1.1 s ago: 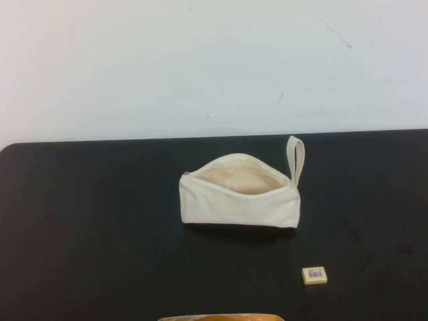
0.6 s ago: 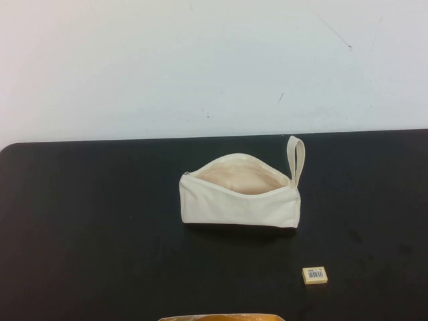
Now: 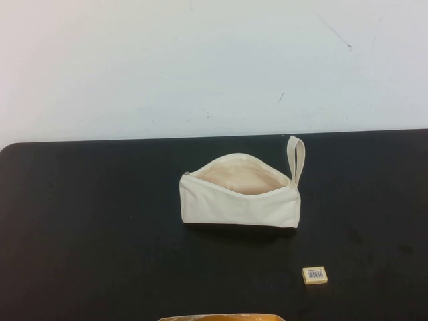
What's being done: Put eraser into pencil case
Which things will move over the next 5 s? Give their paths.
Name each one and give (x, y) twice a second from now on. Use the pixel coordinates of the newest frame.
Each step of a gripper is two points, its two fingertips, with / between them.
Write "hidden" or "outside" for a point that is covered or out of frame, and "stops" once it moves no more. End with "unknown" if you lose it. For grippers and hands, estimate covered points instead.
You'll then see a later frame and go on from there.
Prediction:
small yellow eraser with barcode: (315, 276) (315, 276) (315, 276) (315, 276) (315, 276) (315, 276) (316, 276) (321, 236) hidden hidden hidden
robot's right gripper: outside outside outside outside (398, 301)/(398, 301) (299, 257)/(330, 246) (297, 275)/(323, 268) (305, 231)/(324, 224) (259, 102)/(278, 97) (246, 132)/(263, 127) (246, 136)/(264, 132)

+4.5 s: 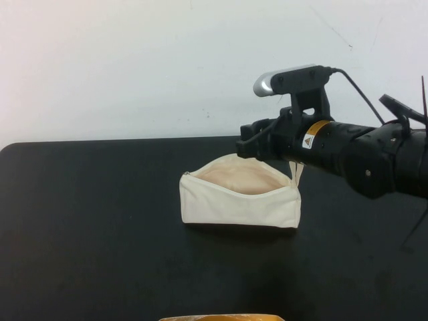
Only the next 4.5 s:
robot's right gripper: (246, 132)/(263, 127) (246, 136)/(264, 132) (256, 140)/(277, 136) (379, 124)/(380, 124) outside outside outside outside stops

